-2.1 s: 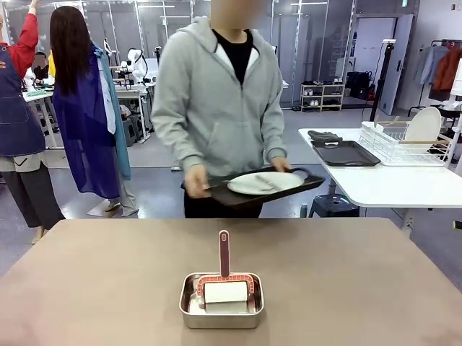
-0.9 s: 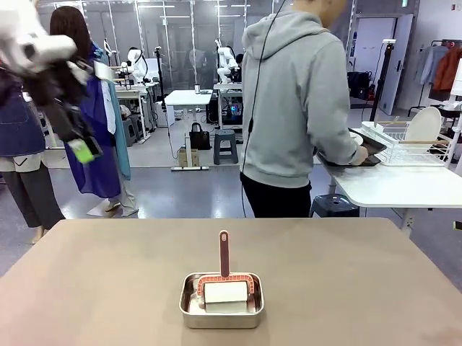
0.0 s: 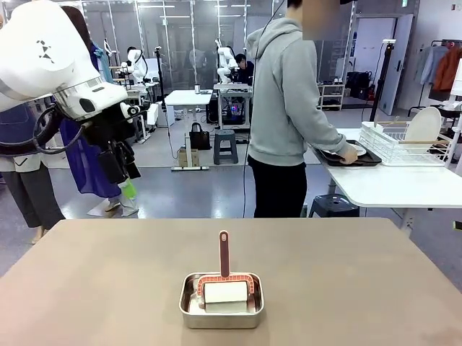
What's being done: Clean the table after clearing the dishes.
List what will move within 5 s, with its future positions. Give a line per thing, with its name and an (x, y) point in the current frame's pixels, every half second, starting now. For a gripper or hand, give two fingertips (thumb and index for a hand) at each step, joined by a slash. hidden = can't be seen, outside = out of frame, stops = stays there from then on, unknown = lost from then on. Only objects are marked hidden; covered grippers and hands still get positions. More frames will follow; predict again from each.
pink lint roller: (225, 278) (225, 278) (225, 278) (225, 278) (225, 278) (225, 278) (225, 278) (225, 278) (219, 264) (173, 250) (155, 243)
dark gray cloth: hidden (325, 137) hidden hidden hidden (338, 112) (335, 112) (335, 111) hidden (321, 123) hidden
metal utensil: (345, 149) (346, 149) (346, 149) (346, 134) (346, 119) (343, 106) hidden hidden (352, 111) (366, 120) (374, 126)
hand on the left: (356, 154)/(354, 161) (349, 153)/(346, 160) (348, 148)/(345, 151) (346, 134)/(344, 138) (344, 120)/(342, 125) (340, 108)/(339, 113) (336, 109)/(337, 114) (337, 110)/(339, 115) (348, 110)/(351, 114) (366, 111)/(369, 115) (365, 123)/(366, 126)
robot's left gripper: (132, 195)/(139, 177) (167, 192)/(172, 174) (209, 212)/(208, 195) (219, 231)/(217, 216) (224, 242)/(223, 227) (227, 257)/(226, 244) (224, 261)/(223, 253) (224, 258)/(224, 256) (218, 244)/(217, 242) (150, 222)/(147, 224) (135, 230)/(130, 232)

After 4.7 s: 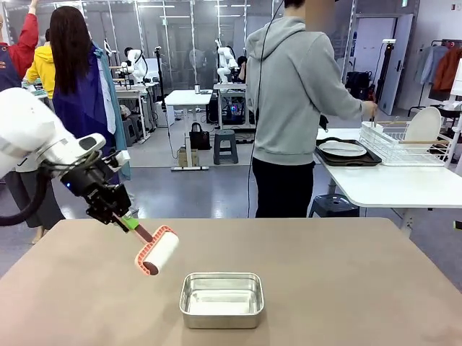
pink lint roller: (152, 245) (157, 241) (163, 237) (164, 247) (164, 257) (135, 257) (88, 256) (56, 253) (51, 247) (51, 244) (51, 243)
white plate: (343, 149) (343, 149) (343, 149) (343, 149) (343, 149) (343, 149) (343, 149) (343, 149) (343, 149) (343, 149) (335, 143)
dark gray cloth: (321, 123) hidden hidden hidden (342, 127) (344, 128) (335, 125) (319, 130) (318, 130) hidden hidden
metal utensil: (341, 150) (341, 150) (341, 150) hidden hidden hidden hidden (373, 119) (371, 129) stops
hand on the left: (374, 112)/(376, 115) (359, 130)/(359, 133) (344, 149)/(341, 151) (342, 136)/(341, 139) (340, 123)/(341, 128) (337, 120)/(339, 125) (349, 116)/(351, 120) (374, 110)/(377, 112) (367, 127)/(368, 131) (355, 146)/(352, 152) (354, 148)/(349, 154)
robot's left gripper: (136, 227)/(132, 230) (135, 231)/(130, 234) (146, 222)/(142, 225) (156, 237)/(152, 241) (148, 246)/(144, 249) (117, 248)/(115, 253) (67, 247)/(64, 252) (38, 242)/(35, 246) (31, 233)/(28, 237) (29, 225)/(25, 229) (31, 229)/(27, 234)

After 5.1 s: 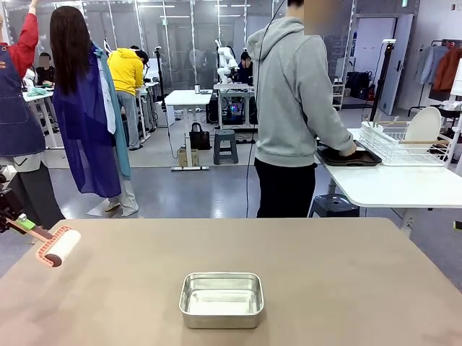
pink lint roller: (51, 243) (72, 226) (150, 195) (165, 205) (181, 214) (200, 235) (215, 258) (220, 272) (221, 276) stops
white plate: (333, 141) (341, 133) (357, 133) (375, 121) (394, 108) (410, 115) (418, 128) (414, 130) stops
dark gray cloth: hidden (349, 125) (347, 128) hidden hidden hidden (322, 121) (318, 123) (329, 136) stops
hand on the left: (354, 147)/(349, 154) (346, 130)/(346, 136) (353, 131)/(357, 137) (371, 122)/(374, 128) (389, 112)/(390, 119) (409, 112)/(407, 120) (423, 118)/(420, 129) (417, 135)/(416, 144) (332, 172)/(335, 180) (298, 182)/(305, 185) (304, 180)/(311, 181)
hand on the right: outside (346, 123)/(356, 125) outside outside outside outside outside outside (317, 135)/(323, 133) outside outside
robot's left gripper: (30, 229)/(27, 233) (54, 212)/(52, 214) (135, 174)/(133, 174) (179, 199)/(179, 196) (170, 192)/(170, 189) (205, 220)/(205, 216) (210, 244)/(211, 240) (218, 254)/(219, 251) (219, 254)/(221, 241) (220, 247)/(222, 233) (219, 246)/(222, 231)

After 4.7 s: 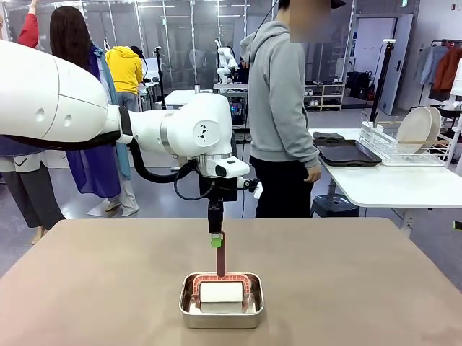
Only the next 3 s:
hand on the left: (307, 180)/(313, 181) (303, 180)/(309, 181) (292, 182)/(298, 183) (212, 190)/(212, 194) (171, 196)/(168, 202) (191, 203)/(187, 208) (194, 208)/(192, 213)
hand on the right: outside outside outside outside (258, 193)/(260, 200) (268, 206)/(269, 213) (284, 211)/(287, 218)
robot's left gripper: (218, 246)/(221, 231) (220, 247)/(222, 231) (213, 228)/(213, 219) (110, 184)/(122, 193) (11, 212)/(37, 231) outside/(13, 244) outside/(16, 244)

